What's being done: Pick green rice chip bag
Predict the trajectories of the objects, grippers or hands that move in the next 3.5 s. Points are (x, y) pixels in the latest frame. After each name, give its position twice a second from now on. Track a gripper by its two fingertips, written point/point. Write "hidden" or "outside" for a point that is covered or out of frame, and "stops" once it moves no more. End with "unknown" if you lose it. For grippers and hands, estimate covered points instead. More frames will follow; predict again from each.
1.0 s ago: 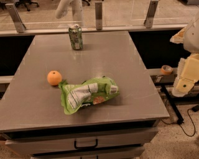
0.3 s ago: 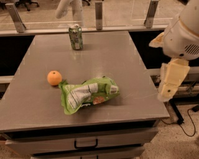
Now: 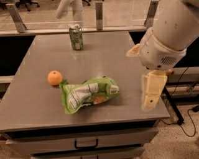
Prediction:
green rice chip bag: (88, 94) (88, 94) (88, 94) (88, 96) (88, 101) (92, 95) (96, 75) (99, 61)
robot gripper: (146, 109)/(127, 55) (127, 118)/(105, 66) (110, 119)/(88, 72) (99, 115)/(83, 81) (93, 109)/(83, 90) (94, 102)/(88, 86) (98, 84)/(92, 67) (101, 71)/(95, 53)

